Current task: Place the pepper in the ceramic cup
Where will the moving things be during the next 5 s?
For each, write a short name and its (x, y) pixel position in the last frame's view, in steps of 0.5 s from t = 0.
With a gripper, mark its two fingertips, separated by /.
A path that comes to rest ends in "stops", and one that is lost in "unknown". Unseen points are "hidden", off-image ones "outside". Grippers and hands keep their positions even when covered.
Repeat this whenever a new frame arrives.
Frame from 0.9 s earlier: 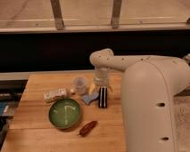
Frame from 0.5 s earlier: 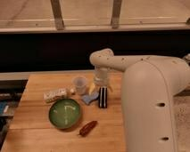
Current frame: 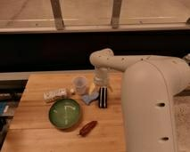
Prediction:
dark red pepper: (88, 129) (88, 129) (88, 129) (88, 129) (88, 129) (88, 129) (88, 129) (88, 129) (88, 129) (89, 130) (90, 134)
robot's right gripper: (91, 97)/(109, 93) (91, 97)/(109, 93) (91, 97)/(109, 93) (90, 100)/(108, 95) (89, 110)/(107, 105) (87, 118)/(107, 113) (86, 125)/(106, 120) (84, 129)/(103, 125) (81, 129)/(101, 125) (84, 130)/(96, 128) (88, 129)/(93, 128)

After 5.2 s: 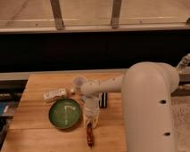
dark red pepper: (90, 135) (92, 132) (97, 116) (98, 98) (93, 82) (89, 76) (89, 75) (89, 73) (87, 72) (84, 72) (82, 72)
robot's right gripper: (89, 128)/(91, 128) (90, 125)/(91, 125) (95, 109)/(96, 109) (97, 91)/(98, 90) (90, 74)/(91, 74) (86, 68)/(87, 68) (86, 68)/(87, 68) (85, 66)/(86, 66) (83, 65)/(84, 65) (80, 64)/(81, 64) (78, 65)/(79, 64)

